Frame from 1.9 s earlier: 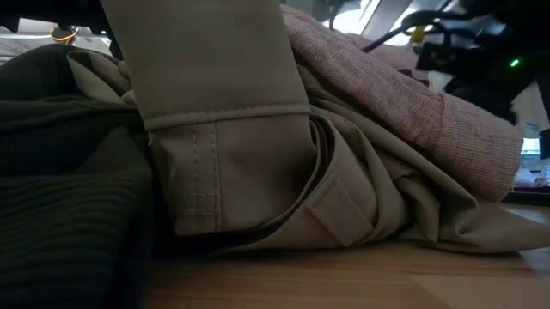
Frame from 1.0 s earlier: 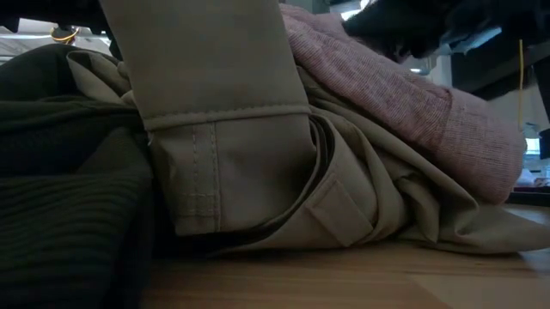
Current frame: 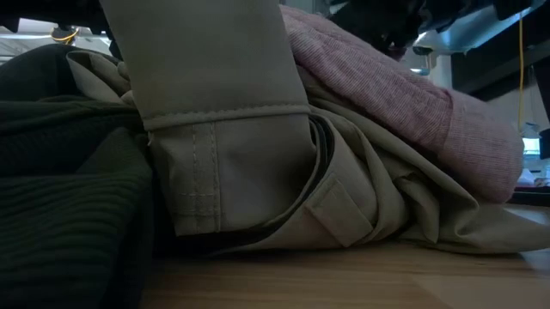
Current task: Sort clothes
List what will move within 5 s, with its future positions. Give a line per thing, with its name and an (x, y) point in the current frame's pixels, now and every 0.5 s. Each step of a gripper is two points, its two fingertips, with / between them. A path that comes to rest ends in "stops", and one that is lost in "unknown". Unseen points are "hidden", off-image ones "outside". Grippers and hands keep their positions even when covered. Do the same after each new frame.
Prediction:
pink knit sweater: (389, 91) (361, 53) (309, 4) (323, 26) (331, 59) (328, 79) (329, 55) hidden hidden hidden hidden
right gripper: (318, 56)/(327, 62) (301, 17)/(309, 22) outside outside (298, 48)/(312, 52) (294, 60)/(308, 64) outside outside outside outside (258, 43)/(284, 52)

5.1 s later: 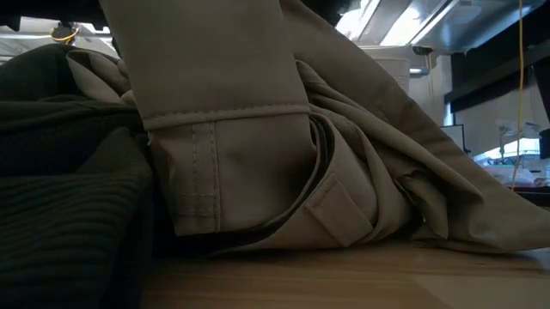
khaki trousers: (290, 136) (305, 145) (319, 155) (332, 160) (335, 142) (339, 124) (310, 100) (278, 82) (277, 41) (296, 20) (313, 36)
dark green sweatshirt: (120, 179) (128, 179) (136, 180) (142, 180) stops
right gripper: (258, 43)/(284, 52) (259, 77)/(282, 87) (261, 110)/(281, 122) (262, 127)/(279, 140) (262, 77)/(276, 87) (262, 27)/(274, 35) outside outside outside outside outside

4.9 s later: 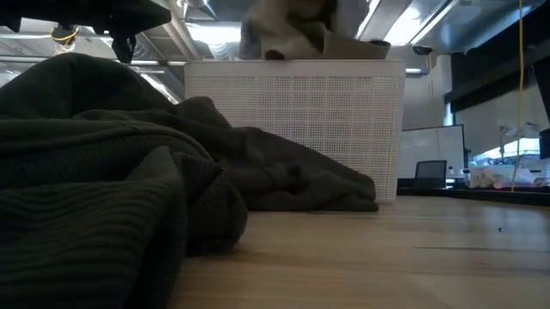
khaki trousers: (309, 33) (327, 52) hidden hidden hidden hidden hidden hidden hidden hidden hidden
left gripper: (170, 12)/(170, 19) (170, 13)/(170, 20) (171, 15)/(171, 21) (173, 17)/(173, 23) (175, 21)/(175, 27) stops
right gripper: outside (301, 10)/(311, 13) (312, 54)/(323, 57) (322, 99)/(335, 101) (301, 116)/(331, 120) (279, 90)/(305, 94) (282, 72)/(307, 76) (271, 96)/(296, 100) outside outside outside

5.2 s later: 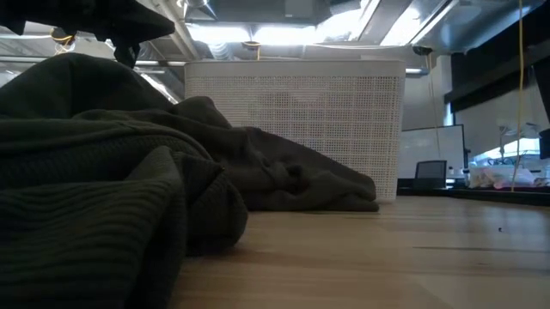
dark green sweatshirt: (142, 182) (142, 182) (142, 182) (142, 182) (142, 182) (142, 182) (142, 182) (152, 177) (161, 171) (161, 168) (163, 175)
left gripper: (174, 24)/(174, 31) (173, 24)/(173, 31) (172, 24)/(172, 31) (169, 26)/(169, 33) (151, 46)/(156, 49) (118, 87)/(134, 81) (107, 112)/(137, 107) (125, 114)/(161, 114) (147, 106)/(171, 105) (174, 91)/(190, 88) (206, 54)/(215, 58)
right gripper: outside outside (241, 12)/(244, 29) (240, 21)/(245, 33) (236, 49)/(242, 63) (226, 90)/(231, 117) (217, 112)/(229, 137) (202, 125)/(216, 148) (193, 110)/(204, 125) (191, 105)/(201, 118) (201, 117)/(208, 127)

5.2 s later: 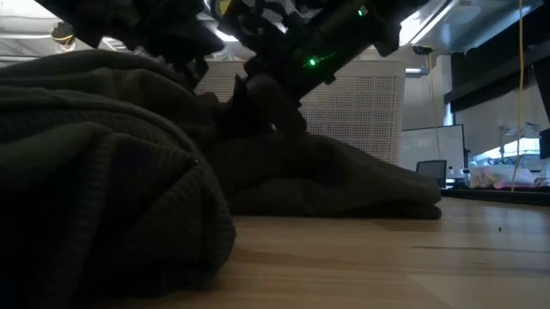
dark green sweatshirt: (163, 178) (174, 153) (224, 114) (263, 73) (277, 47) (288, 90) (284, 116) stops
left gripper: (219, 39)/(225, 46) (198, 33)/(202, 38) (192, 47)/(193, 52) (194, 49)/(194, 55) (194, 49)/(194, 55) (194, 49)/(194, 55) (193, 51)/(193, 57) stops
right gripper: (205, 122)/(211, 130) (218, 47)/(226, 54) outside outside outside (282, 2)/(290, 3) (279, 86)/(290, 89) (279, 64)/(301, 69) outside (341, 60)/(346, 66) (312, 94)/(319, 102)

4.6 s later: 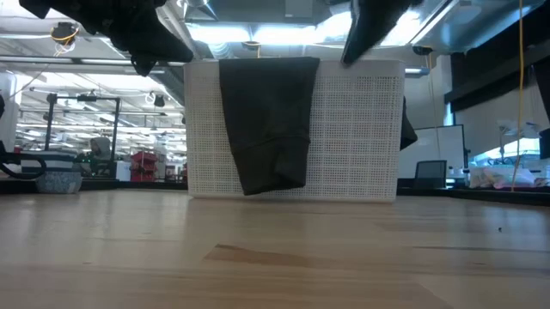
dark green sweatshirt: (280, 116) (280, 116) (279, 108) (278, 99) (277, 94) (277, 94) (277, 93) (279, 91) (279, 95) stops
right gripper: (341, 60)/(346, 66) (305, 103)/(312, 112) (294, 65)/(300, 71) (282, 26)/(289, 30) (279, 14)/(285, 17) (289, 61)/(294, 65) (269, 98)/(276, 105) (254, 43)/(263, 48) (290, 27)/(294, 32) (370, 53)/(374, 57) (394, 64)/(402, 68)

